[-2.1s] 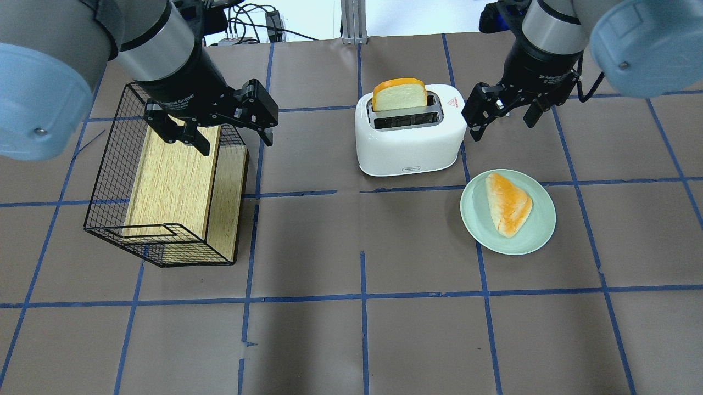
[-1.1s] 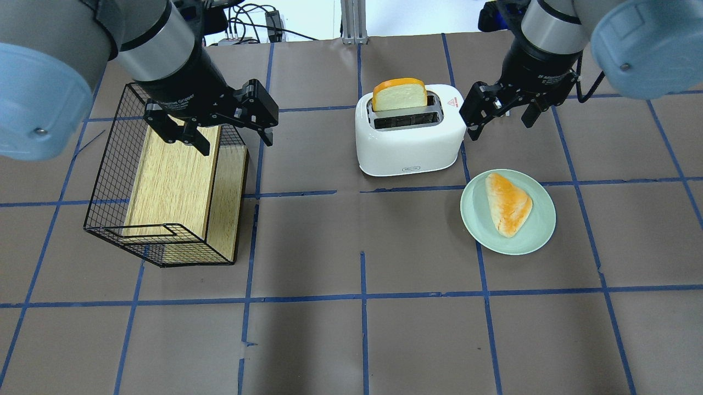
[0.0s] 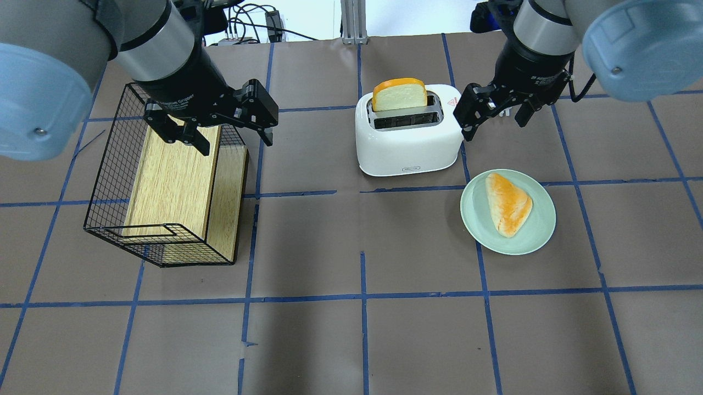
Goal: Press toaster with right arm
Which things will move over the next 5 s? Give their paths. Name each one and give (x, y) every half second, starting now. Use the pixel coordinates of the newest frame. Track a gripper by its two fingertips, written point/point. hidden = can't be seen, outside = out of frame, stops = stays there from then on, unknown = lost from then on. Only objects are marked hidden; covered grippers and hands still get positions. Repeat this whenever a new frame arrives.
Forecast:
right gripper: (468, 139)/(521, 125) (469, 138)/(522, 124) (473, 136)/(519, 115) (487, 128)/(501, 114) (489, 113)/(500, 106) (491, 99)/(500, 98) (488, 102)/(497, 102) (485, 105)/(495, 105) (483, 107)/(493, 107) (482, 109)/(492, 109) (479, 111)/(489, 111)

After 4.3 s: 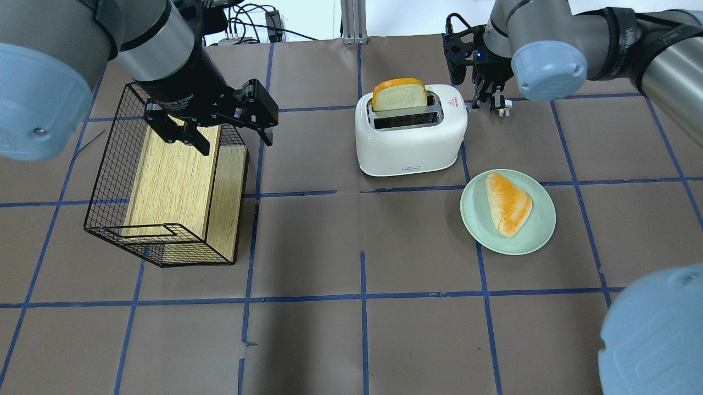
right gripper: (483, 108)/(493, 108) (480, 110)/(490, 110) (477, 113)/(487, 113) (475, 115)/(485, 115) (474, 116)/(484, 116) (473, 118)/(483, 118) stops

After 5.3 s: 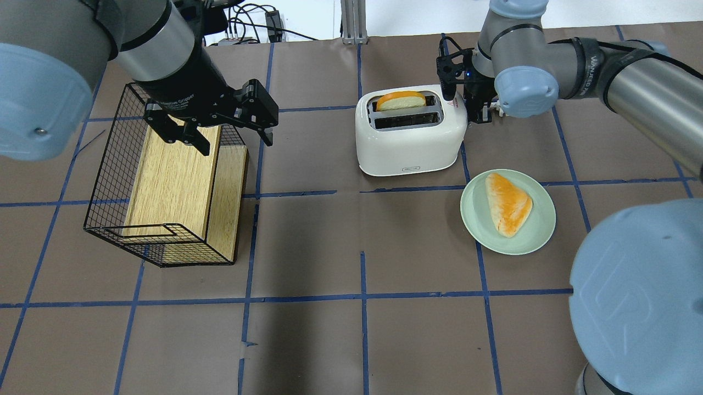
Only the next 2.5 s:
right gripper: (472, 122)/(482, 122) (474, 119)/(484, 119) (481, 112)/(490, 112) (495, 105)/(504, 102) (496, 124)/(523, 115) (498, 139)/(556, 123)

